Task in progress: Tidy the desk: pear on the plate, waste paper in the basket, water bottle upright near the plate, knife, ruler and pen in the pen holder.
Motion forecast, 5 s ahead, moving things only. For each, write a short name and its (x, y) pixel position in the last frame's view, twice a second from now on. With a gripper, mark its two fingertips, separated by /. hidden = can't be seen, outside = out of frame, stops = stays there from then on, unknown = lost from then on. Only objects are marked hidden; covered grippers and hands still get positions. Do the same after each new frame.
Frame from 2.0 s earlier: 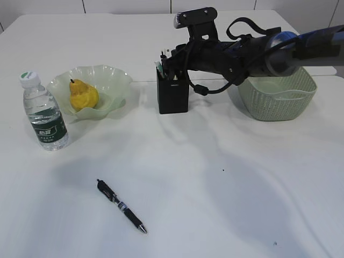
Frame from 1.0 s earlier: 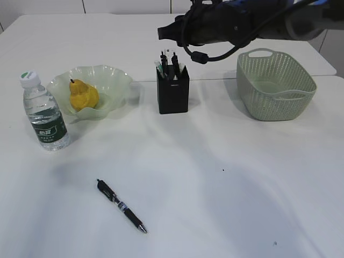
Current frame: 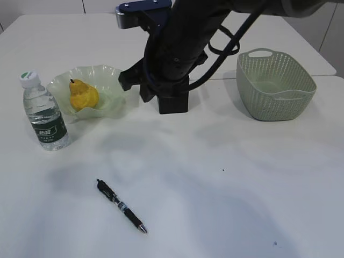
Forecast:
black click pen: (122, 206) (122, 206) (122, 206) (122, 206) (122, 206) (122, 206) (122, 206) (122, 206) (123, 206) (132, 197) (135, 194)
robot's right gripper: (143, 99)/(154, 94) (114, 138)/(126, 133) (101, 196)/(113, 188) (93, 181)/(108, 169) (100, 199)/(115, 186) (103, 206)/(117, 193) (103, 206)/(117, 193) (106, 207)/(120, 194) (109, 205)/(121, 192) (123, 196)/(131, 187) (126, 194)/(131, 189)

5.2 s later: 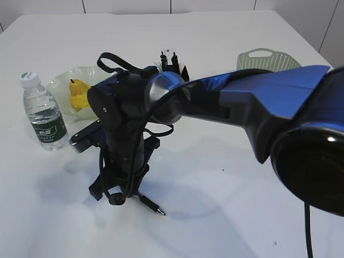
black click pen: (135, 194) (122, 161) (108, 129) (104, 104) (113, 90) (129, 71) (145, 52) (163, 33) (166, 36) (170, 43) (170, 44)
robot's right gripper: (126, 193)/(131, 189) (117, 181)/(122, 177) (100, 139)/(106, 136) (88, 96)/(94, 93) (108, 88)/(114, 84) (149, 70)/(154, 68) (151, 39)/(156, 36) (158, 23)/(163, 22) (161, 26)/(166, 25) (167, 37)/(171, 36) (167, 38)/(171, 37)

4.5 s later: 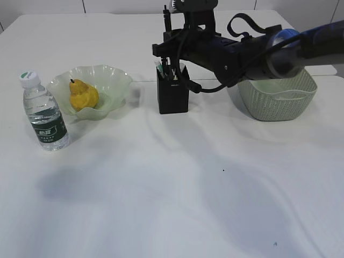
black click pen: (170, 43) (170, 44) (171, 54) (172, 58) (175, 66) (178, 75) (180, 80) stops
robot's right gripper: (167, 38)/(171, 37) (166, 38)/(171, 37) (168, 49)/(172, 48) (168, 51)/(173, 50) (167, 52)/(174, 50) (167, 55)/(175, 53) (172, 38)/(181, 37) outside outside outside outside

